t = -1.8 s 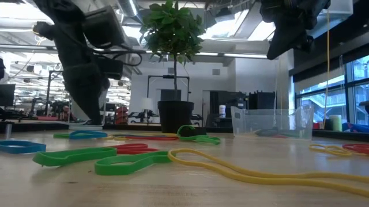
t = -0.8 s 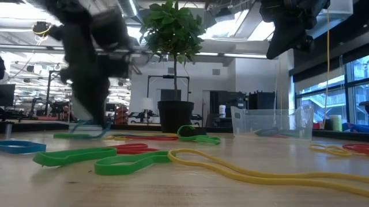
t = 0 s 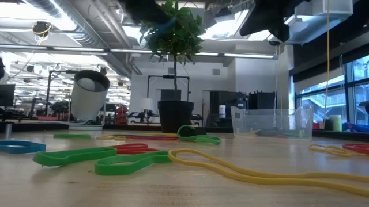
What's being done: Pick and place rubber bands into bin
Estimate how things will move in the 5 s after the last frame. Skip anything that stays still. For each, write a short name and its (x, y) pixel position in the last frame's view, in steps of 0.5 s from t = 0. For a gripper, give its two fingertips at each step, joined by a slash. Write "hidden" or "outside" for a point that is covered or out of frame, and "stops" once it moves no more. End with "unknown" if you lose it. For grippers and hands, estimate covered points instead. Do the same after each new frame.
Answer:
blue rubber band: (161, 30) (222, 30) (266, 76) (266, 124) (265, 132) stops
red rubber band: (359, 148) (359, 148) (359, 148) (359, 148) (359, 148) (359, 148) (359, 148) (359, 148) (359, 148) (359, 148) (353, 108)
robot's left gripper: (173, 22)/(173, 22) (233, 32)/(233, 32) (275, 67)/(275, 67) (273, 104)/(276, 105) (281, 84)/(288, 81) (272, 55)/(272, 55) (255, 63)/(255, 63) (184, 50)/(184, 50) (146, 34)/(146, 34) stops
robot's right gripper: (240, 34)/(241, 35) (295, 27)/(295, 27) (323, 30)/(323, 30) (324, 31)/(324, 32) (324, 31)/(324, 31) (320, 31)/(320, 31) (316, 49)/(316, 49) (343, 81)/(345, 81) outside outside outside

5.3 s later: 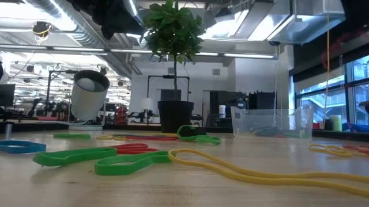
red rubber band: (344, 49) (298, 44) (280, 64) (270, 86) (286, 121) (283, 130) (283, 133) stops
robot's left gripper: (144, 33)/(144, 33) (144, 33)/(144, 33) (145, 33)/(145, 33) (145, 32)/(145, 32) (145, 32)/(145, 32) (144, 32)/(145, 32) (140, 36)/(140, 31) (111, 41)/(110, 39) (84, 44)/(88, 39) outside outside
robot's right gripper: (354, 31)/(354, 31) (293, 24)/(293, 24) (274, 44)/(274, 44) (271, 69)/(271, 69) (290, 107)/(292, 107) (274, 90)/(280, 90) (259, 33)/(260, 36) (287, 58)/(287, 58) (319, 62)/(319, 62) (333, 57)/(333, 58) (345, 53)/(344, 54)

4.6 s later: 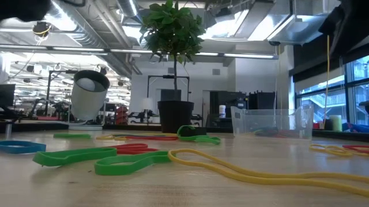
dark rubber band: hidden hidden hidden hidden hidden hidden (264, 77) (262, 113) (261, 129) stops
robot's left gripper: outside outside outside outside (148, 60)/(148, 60) (244, 40)/(244, 40) (270, 79)/(270, 79) (257, 100)/(263, 101) (250, 71)/(257, 69) (219, 38)/(220, 37) (165, 69)/(165, 69)
robot's right gripper: (339, 56)/(339, 56) (344, 53)/(344, 53) (343, 49)/(342, 49) (342, 48)/(342, 48) (342, 47)/(342, 48) (335, 48)/(335, 49) (305, 54)/(305, 54) (301, 54)/(301, 54) (313, 61)/(313, 62) (327, 60)/(327, 60) (318, 52)/(319, 52)

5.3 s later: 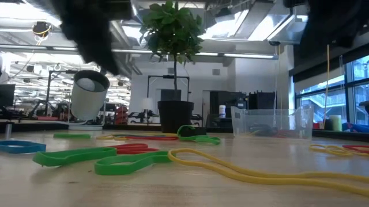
long yellow rubber band: (270, 172) (270, 172) (270, 172) (248, 135) (221, 89) (292, 69) (284, 99) (278, 119) (276, 126) (276, 130) (276, 132)
robot's left gripper: (113, 77)/(113, 76) (71, 85)/(71, 85) (56, 91)/(56, 91) (56, 90)/(56, 90) (68, 79)/(68, 79) (88, 72)/(88, 72) (125, 52)/(125, 52) (133, 45)/(133, 45) stops
robot's right gripper: (301, 56)/(301, 56) (214, 64)/(214, 67) (193, 140)/(191, 139) (202, 158)/(202, 157) (222, 33)/(222, 33) (272, 44)/(272, 44) (283, 77)/(283, 77) (281, 109)/(281, 109) (281, 125)/(281, 125) (280, 130)/(282, 129) (279, 119)/(285, 119)

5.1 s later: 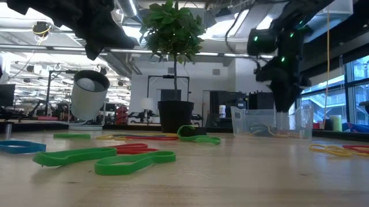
green rubber band: (72, 136) (72, 136) (72, 136) (72, 136) (112, 113) (163, 84) (214, 55) (261, 67) (267, 100) (262, 122) (261, 129)
robot's left gripper: (135, 47)/(135, 47) (134, 66)/(134, 66) (100, 81)/(99, 81) (76, 116)/(69, 115) (67, 138)/(66, 138) (143, 75)/(143, 75) (207, 48)/(207, 48) (266, 62)/(266, 62) (270, 99)/(273, 99) (260, 104)/(269, 102) (260, 47)/(261, 47)
robot's right gripper: (279, 113)/(285, 113) (269, 63)/(270, 64) (252, 61)/(252, 61) (246, 67)/(247, 68) (247, 67)/(247, 68) (260, 69)/(260, 69) (297, 64)/(297, 64) (308, 46)/(308, 47) (314, 42)/(313, 42) (314, 43)/(314, 44) (319, 52)/(319, 53)

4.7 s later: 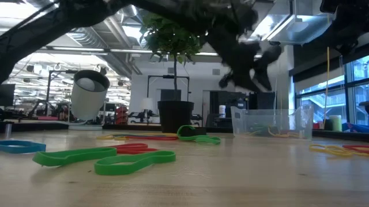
blue rubber band: hidden hidden hidden hidden hidden hidden hidden hidden (307, 57) (280, 104) (282, 126)
robot's left gripper: (265, 91)/(272, 89) (239, 27)/(239, 27) (184, 6)/(184, 6) (107, 21)/(107, 21) (97, 16)/(97, 16) (92, 12)/(92, 12) (92, 13)/(92, 13) (93, 13)/(93, 13) (97, 15)/(96, 15) (109, 23)/(109, 23) (111, 24)/(111, 24)
robot's right gripper: (317, 48)/(317, 48) (323, 56)/(323, 56) (342, 68)/(342, 68) outside outside outside outside (352, 14)/(352, 14) (303, 56)/(303, 56) (282, 104)/(282, 104) (280, 123)/(282, 122)

